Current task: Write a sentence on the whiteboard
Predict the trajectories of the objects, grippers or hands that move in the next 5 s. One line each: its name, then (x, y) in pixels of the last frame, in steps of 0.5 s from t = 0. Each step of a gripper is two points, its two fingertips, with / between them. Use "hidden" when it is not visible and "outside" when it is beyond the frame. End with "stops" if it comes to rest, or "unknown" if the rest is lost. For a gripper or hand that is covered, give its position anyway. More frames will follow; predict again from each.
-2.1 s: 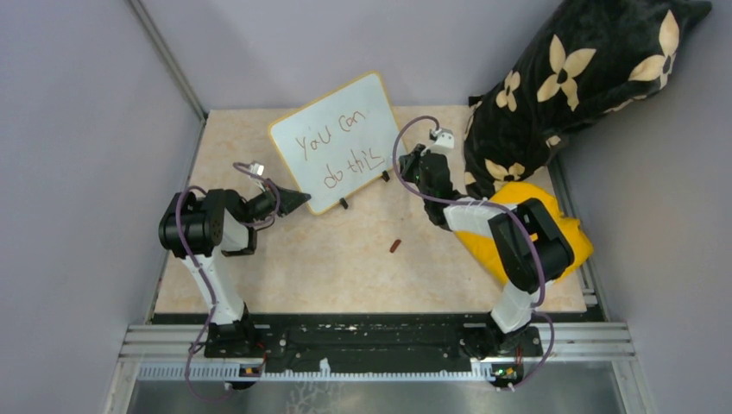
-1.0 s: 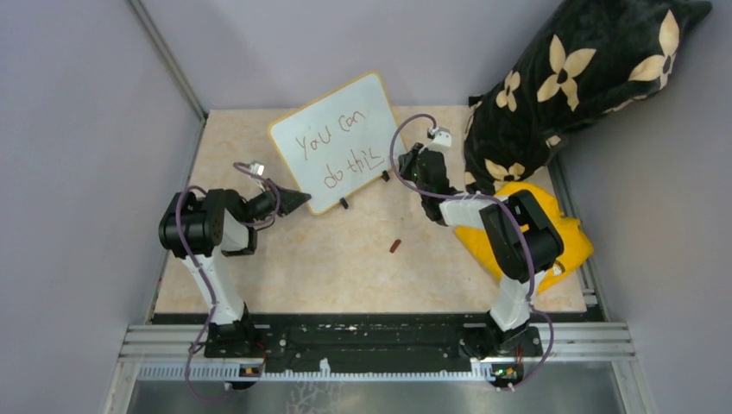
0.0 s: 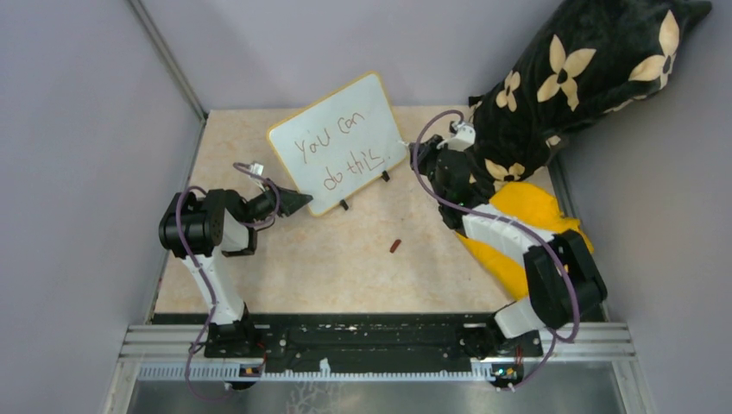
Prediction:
white marker pen: (416, 149) (424, 175) (430, 199) (444, 211) (455, 218) (460, 222) hidden hidden hidden hidden hidden
red marker cap: (395, 245) (395, 245) (395, 245) (395, 245) (395, 245) (395, 245) (395, 245) (395, 245) (394, 245) (389, 235) (363, 177)
robot's left gripper: (308, 194)/(312, 196) (299, 195)/(311, 199) (246, 208)/(270, 193) (274, 216)/(302, 212) (315, 203)/(346, 210) (379, 210)/(401, 227) (390, 239)/(401, 247) (389, 243)/(398, 250) (393, 241)/(400, 248) (395, 244)/(395, 244) (383, 208)/(383, 208)
robot's right gripper: (411, 144)/(414, 145) (425, 176)/(427, 177) (429, 195)/(432, 195) (447, 210)/(450, 210) (454, 213)/(457, 214) (461, 221)/(464, 221) (463, 226)/(466, 226) (465, 225)/(468, 226) (465, 225)/(468, 226) (469, 224)/(472, 225) (468, 199)/(472, 200)

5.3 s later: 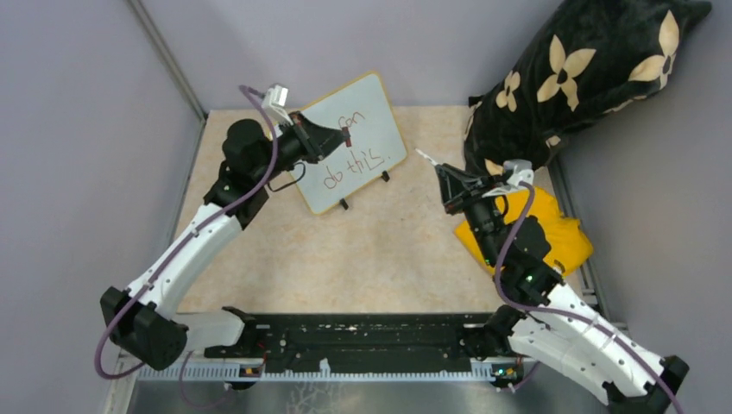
white marker pen: (436, 164) (386, 159) (357, 165) (347, 164) (343, 162) (340, 162) (341, 162) (341, 162) (337, 157) (334, 152) (333, 152)
red marker cap: (347, 137) (326, 131) (309, 126) (306, 125) (307, 126) (308, 128) (309, 129) (311, 130) (313, 123) (315, 115) (315, 115)
robot's left gripper: (347, 133)/(347, 133) (326, 128)/(326, 128) (302, 122)/(302, 122) (304, 122)/(304, 122) (303, 122)/(303, 122) (305, 124)/(305, 124) (307, 125)/(307, 125) (311, 128)/(311, 128) (313, 124)/(313, 124) (316, 115)/(316, 115) (320, 118)/(320, 118)
robot's right gripper: (438, 164)/(441, 163) (385, 163)/(389, 161) (362, 170)/(366, 168) (354, 167)/(357, 164) (348, 167)/(351, 164) (347, 167)/(350, 164) (347, 166)/(350, 163) (346, 165)/(350, 162) (335, 156)/(339, 154) (331, 150)/(336, 147) (331, 151)/(336, 148)

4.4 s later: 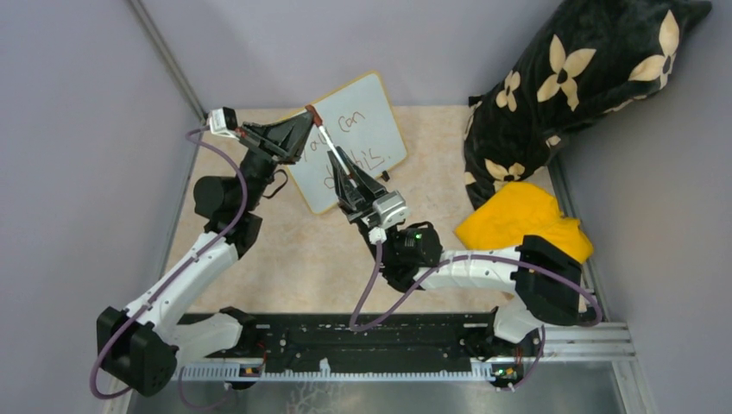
white marker pen: (334, 152) (333, 152) (332, 153) (333, 159) (342, 170) (341, 175) (339, 178) (344, 176) (349, 182) (372, 202) (369, 226)
red marker cap: (315, 116) (315, 115) (315, 115) (311, 128) (314, 144) (313, 151) (312, 156) (318, 152) (323, 161) (354, 194) (351, 220)
robot's left gripper: (315, 114)/(315, 114) (320, 117)/(320, 117) (318, 119)/(318, 119) (349, 157)/(336, 159) (322, 137)/(316, 144) (319, 135)/(317, 141) (313, 139)/(312, 139) (326, 134)/(325, 134) (306, 157)/(308, 159) (272, 181)/(296, 178) (282, 206)/(309, 202)
robot's right gripper: (331, 150)/(336, 147) (332, 150)/(336, 148) (329, 150)/(334, 148) (334, 161)/(338, 158) (346, 174)/(349, 170) (342, 181)/(345, 177) (342, 181)/(345, 177) (346, 176)/(349, 172) (357, 185)/(360, 181) (377, 211)/(379, 210) (370, 228)/(372, 228)

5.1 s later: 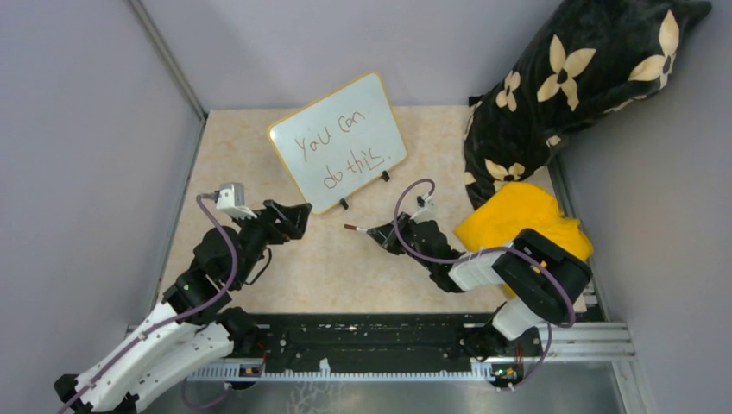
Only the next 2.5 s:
robot's left gripper: (282, 207)/(310, 204) (284, 213)/(312, 210) (283, 217)/(312, 213) (288, 225)/(317, 216) (301, 222)/(332, 208) (285, 195)/(316, 191)
robot's right gripper: (370, 229)/(371, 230) (373, 235)/(375, 236) (384, 237)/(394, 245) (408, 236)/(425, 249) (415, 184)/(445, 193) (431, 164)/(470, 173)

